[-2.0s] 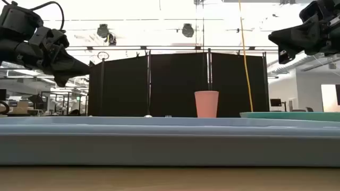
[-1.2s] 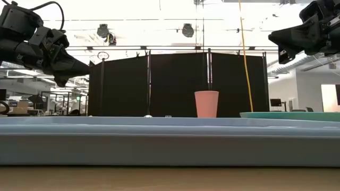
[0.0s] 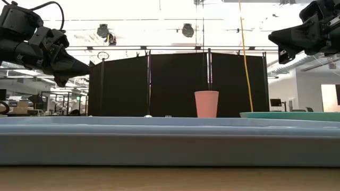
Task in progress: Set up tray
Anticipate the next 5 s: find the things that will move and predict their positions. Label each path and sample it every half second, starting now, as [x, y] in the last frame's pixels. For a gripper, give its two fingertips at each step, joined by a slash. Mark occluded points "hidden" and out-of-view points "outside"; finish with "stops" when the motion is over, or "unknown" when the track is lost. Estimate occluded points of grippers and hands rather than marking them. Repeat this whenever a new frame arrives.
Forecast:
pink cup: [207, 106] [207, 106] [207, 106] [207, 106] [207, 106] [207, 106] [207, 106] [207, 106] [207, 97] [203, 57] [212, 70]
robot's left gripper: [90, 72]/[89, 69] [94, 64]/[94, 62] [96, 47]/[96, 45] [96, 54]/[96, 52] [96, 55]/[96, 53] [95, 64]/[95, 62] stops
robot's right gripper: [270, 60]/[268, 61] [270, 60]/[268, 61] [270, 51]/[268, 52] [267, 41]/[266, 42] [242, 59]/[243, 60] [223, 77]/[224, 77] [212, 92]/[216, 92] [211, 102]/[216, 102] [217, 110]/[217, 110] [204, 67]/[204, 67] [220, 87]/[220, 87]

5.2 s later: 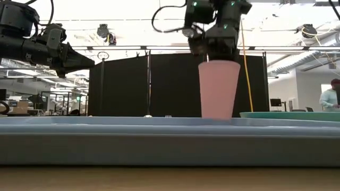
pink cup: [218, 90] [215, 101] [213, 102] stops
teal plate: [295, 118] [295, 118] [295, 118] [295, 118] [295, 118] [295, 118] [295, 118] [295, 118] [291, 118] [284, 118] [261, 111]
robot's right gripper: [216, 102]/[216, 102] [213, 109]/[213, 109] [209, 95]/[212, 98] [260, 69]/[265, 68] [241, 110]/[247, 113] [241, 118]/[247, 121] [286, 99]/[293, 98] [313, 120]/[321, 117] [317, 126]/[326, 123] [320, 131]/[329, 129] [311, 125]/[312, 124]

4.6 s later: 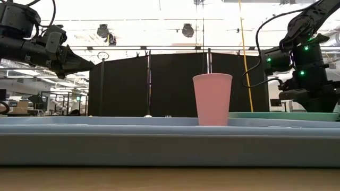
teal plate: [283, 118] [255, 109] [222, 86] [215, 18] [203, 1] [180, 23] [187, 86] [197, 105] [205, 112] [205, 112] [216, 112]
robot's right gripper: [321, 131]/[329, 129] [304, 121]/[304, 121] [250, 87]/[250, 87] [218, 42]/[218, 42] [184, 23]/[184, 23] [185, 79]/[185, 79] [203, 94]/[203, 94] [207, 97]/[208, 98] [187, 78]/[188, 80] [216, 119]/[216, 119] [269, 148]/[269, 148]

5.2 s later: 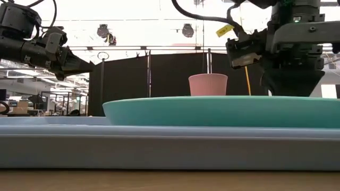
light blue bowl: hidden hidden hidden hidden hidden [339, 68] [310, 53] [260, 29] [240, 52] [242, 69] [231, 76]
robot's right gripper: [276, 149]/[276, 149] [271, 75]/[271, 75] outside outside outside outside [333, 62]/[333, 62] [241, 84]/[241, 84] [224, 100]/[224, 100] [221, 104]/[221, 106] [213, 57]/[214, 64]

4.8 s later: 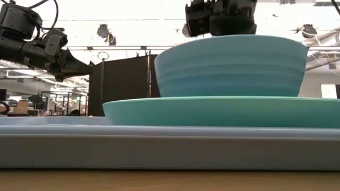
robot's left gripper: [93, 72]/[93, 70] [93, 72]/[93, 70] [93, 72]/[93, 69] [93, 72]/[93, 69] [93, 72]/[93, 70] [91, 79]/[92, 76] [56, 112]/[60, 110] [50, 124]/[56, 123] [57, 124]/[62, 122] [57, 123]/[63, 121] [59, 119]/[65, 117]
robot's right gripper: [215, 89]/[217, 95] [219, 15]/[220, 20] [242, 50]/[242, 53] [246, 47]/[247, 49] [254, 61]/[255, 62] [254, 66]/[255, 68] stops

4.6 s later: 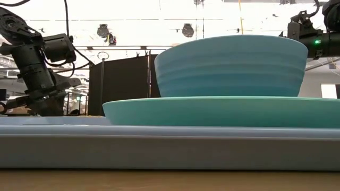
yellow cloth napkin: [89, 118] [89, 118] [89, 118] [89, 118] [89, 118] [94, 118] [100, 115] [102, 108] [84, 103] [56, 109] [42, 115]
robot's left gripper: [57, 123]/[63, 121] [63, 117]/[68, 115] [64, 119]/[70, 117] [63, 124]/[69, 122] [67, 127]/[79, 121] [70, 131]/[80, 125] [82, 123]/[82, 123] [98, 91]/[98, 91] [69, 86]/[69, 86] [18, 82]/[18, 81] outside

